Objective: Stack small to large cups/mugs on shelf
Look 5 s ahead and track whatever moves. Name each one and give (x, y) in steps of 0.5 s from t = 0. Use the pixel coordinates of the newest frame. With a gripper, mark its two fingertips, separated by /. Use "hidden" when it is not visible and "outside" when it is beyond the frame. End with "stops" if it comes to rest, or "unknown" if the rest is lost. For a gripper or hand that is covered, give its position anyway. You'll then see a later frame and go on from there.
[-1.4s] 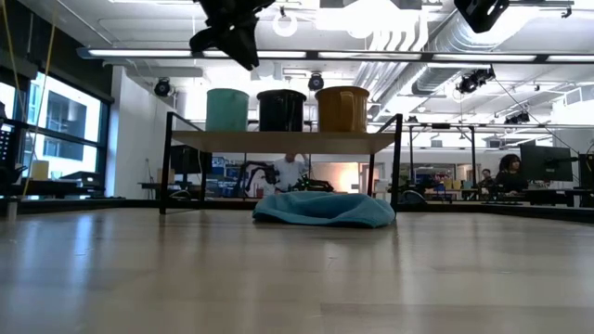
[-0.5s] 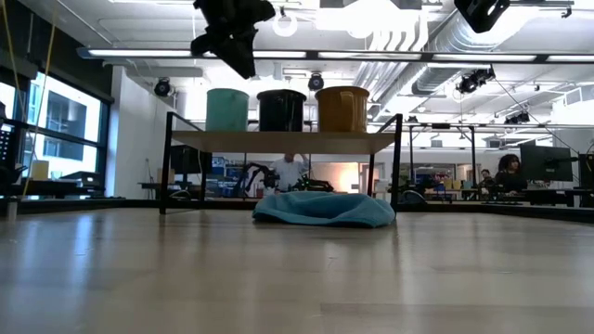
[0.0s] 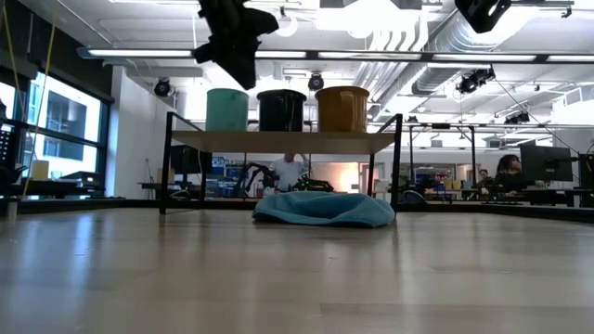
robot's left gripper: (249, 90)/(253, 88) (237, 94)/(241, 93) (229, 96)/(233, 95) (217, 91)/(221, 91) (226, 70)/(231, 67) (226, 81)/(233, 79) (228, 87)/(243, 82) (210, 93)/(247, 85) (214, 99)/(244, 95) (214, 98)/(241, 94) (211, 99)/(237, 96)

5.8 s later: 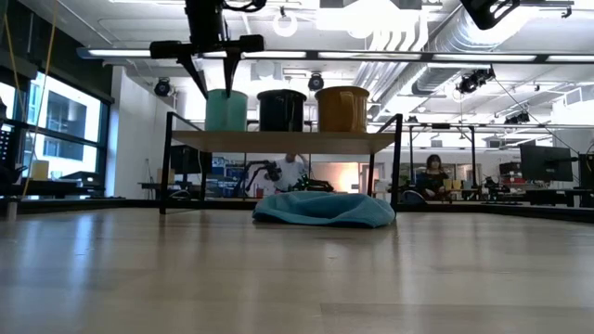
robot's left gripper: (208, 99)/(228, 98) (204, 100)/(223, 99) (202, 100)/(221, 100) (201, 96)/(220, 93) (169, 11)/outside outside outside outside outside outside outside

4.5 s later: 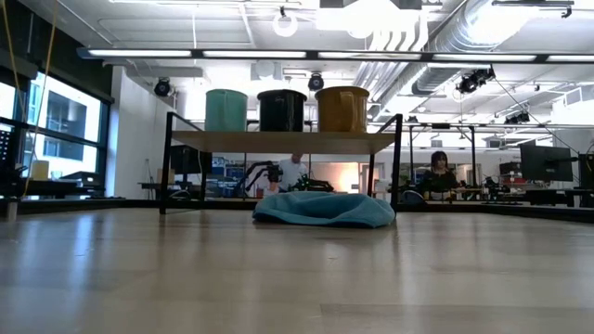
robot's left gripper: outside outside outside outside outside outside outside outside (141, 8)/outside (151, 77)/(138, 58) (152, 110)/(141, 93)
robot's right gripper: outside outside outside outside outside outside outside outside outside outside (481, 12)/(479, 14)

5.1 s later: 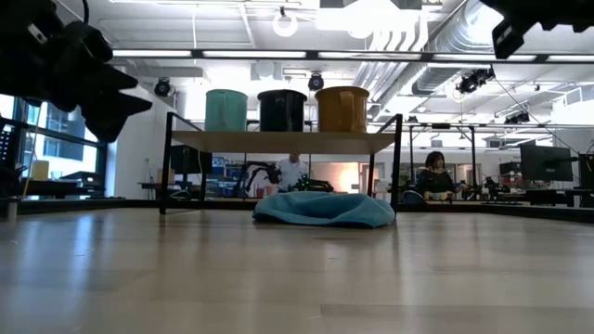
robot's left gripper: (150, 108)/(137, 89) (143, 72)/(121, 51) (144, 75)/(124, 54) (141, 90)/(120, 69) (136, 90)/(112, 73) (134, 60)/(110, 45) (136, 60)/(112, 48) (138, 78)/(113, 67) (134, 71)/(108, 62) (133, 64)/(106, 55) (135, 66)/(109, 59)
robot's right gripper: outside (475, 10)/(473, 12) (470, 27)/(469, 29) (467, 72)/(466, 74) (473, 109)/(472, 111) (464, 106)/(463, 107) (464, 116)/(463, 117) (475, 115)/(473, 116) (467, 90)/(465, 91) stops

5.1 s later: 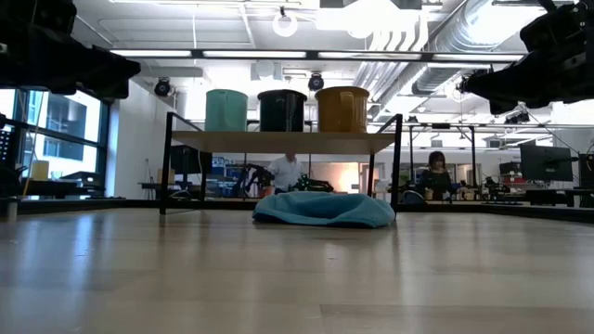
robot's left gripper: (137, 68)/(112, 61) (142, 73)/(121, 65) (143, 94)/(121, 85) (143, 103)/(121, 95) (144, 104)/(124, 96) (154, 100)/(139, 94) (153, 49)/(142, 37) (140, 66)/(118, 54) (144, 67)/(125, 57) (140, 65)/(118, 55) (140, 65)/(118, 55)

